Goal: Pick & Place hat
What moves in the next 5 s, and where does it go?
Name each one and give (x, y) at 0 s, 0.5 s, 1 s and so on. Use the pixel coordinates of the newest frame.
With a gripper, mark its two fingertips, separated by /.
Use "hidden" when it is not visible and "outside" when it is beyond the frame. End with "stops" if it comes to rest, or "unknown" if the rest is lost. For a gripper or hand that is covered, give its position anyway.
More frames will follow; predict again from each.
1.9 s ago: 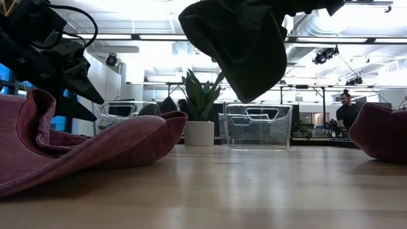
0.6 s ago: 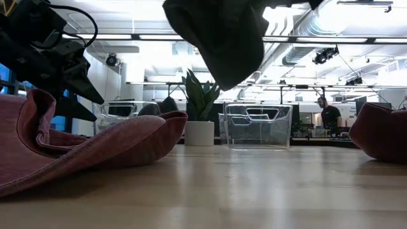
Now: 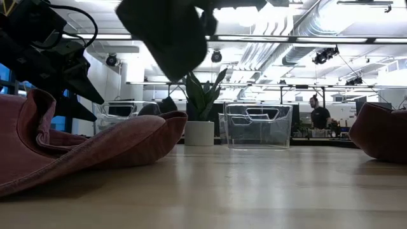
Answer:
dark green cap: (165, 27) (154, 48) (134, 53) (118, 64) (121, 66) (124, 70) (126, 78) (131, 90) (137, 102) (134, 111) (132, 119)
robot's right gripper: outside (160, 18)/(160, 18) (150, 16)/(150, 16) (139, 29)/(139, 29) (137, 32)/(137, 32) (138, 38)/(138, 38) (141, 37)/(141, 37) (150, 64)/(150, 64) (156, 74)/(156, 74) (162, 98)/(162, 98) (156, 92)/(157, 94)

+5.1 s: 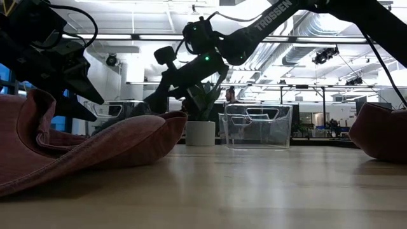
robot's right gripper: (155, 92)/(157, 95) (148, 87)/(155, 99) (150, 88)/(156, 101) (153, 74)/(160, 87) (161, 75)/(169, 88) (183, 65)/(192, 77) (233, 48)/(239, 59) (300, 37)/(304, 45) (319, 36)/(330, 41) (343, 47)/(363, 48) (374, 103)/(395, 99)

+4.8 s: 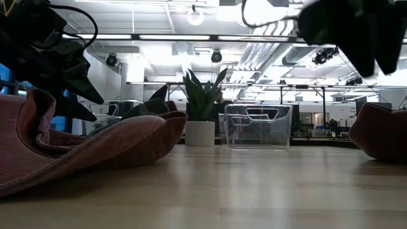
dusty pink cap: (385, 133) (385, 133) (385, 133) (385, 133) (386, 133) (388, 133) (385, 132) (376, 122) (360, 95) (316, 52) (274, 41)
robot's right gripper: (372, 78)/(393, 75) (369, 120)/(389, 116) (368, 130)/(395, 126) (373, 148)/(404, 144) (405, 158)/outside outside outside outside (355, 87)/(357, 88) (310, 38)/(311, 39) (263, 30)/(264, 31)

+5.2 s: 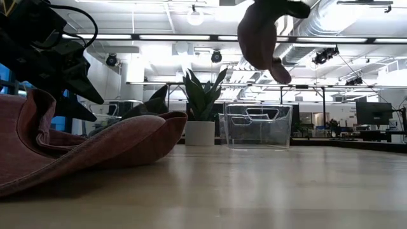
dusty pink cap: (261, 43) (256, 67) (251, 91) (253, 110) (253, 123) (252, 127) stops
robot's right gripper: (255, 37)/(256, 37) (242, 68)/(243, 68) (240, 88)/(241, 88) (246, 92)/(251, 92) (244, 92)/(255, 92) (244, 87)/(259, 87) (246, 71)/(260, 74) (246, 52)/(260, 59) (271, 37)/(284, 45) (262, 40)/(276, 59) (265, 75)/(287, 101)

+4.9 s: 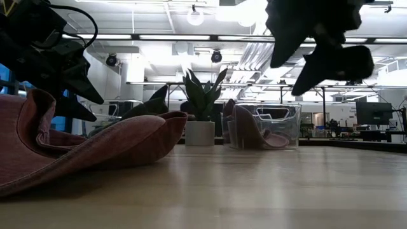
dusty pink cap: (79, 142) (79, 142) (76, 142) (76, 142) (74, 142) (74, 143) (71, 143) (66, 145) (63, 145) (65, 121) (71, 46)
robot's right gripper: (272, 68)/(291, 94) (201, 88)/(228, 112) (149, 98)/(182, 119) (149, 107)/(182, 128) (126, 128)/(159, 148) (126, 130)/(158, 150) (121, 142)/(148, 160) (134, 151)/(136, 153) (132, 145)/(133, 145) (125, 101)/(126, 102) (124, 40)/(125, 41)

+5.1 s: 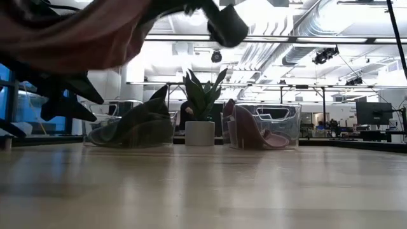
dusty pink cap: (71, 29) (189, 19) (293, 31) (298, 67) (283, 81) (269, 95) (261, 110) (258, 118) (260, 122) stops
robot's right gripper: (128, 27)/(128, 28) (210, 9)/(210, 10) (284, 17)/(285, 18) (302, 53)/(302, 54) (288, 64)/(288, 64) (277, 81)/(277, 81) (267, 98)/(267, 98) (264, 106)/(266, 106) (263, 101)/(271, 105) (273, 87)/(286, 94) (277, 58)/(287, 68)

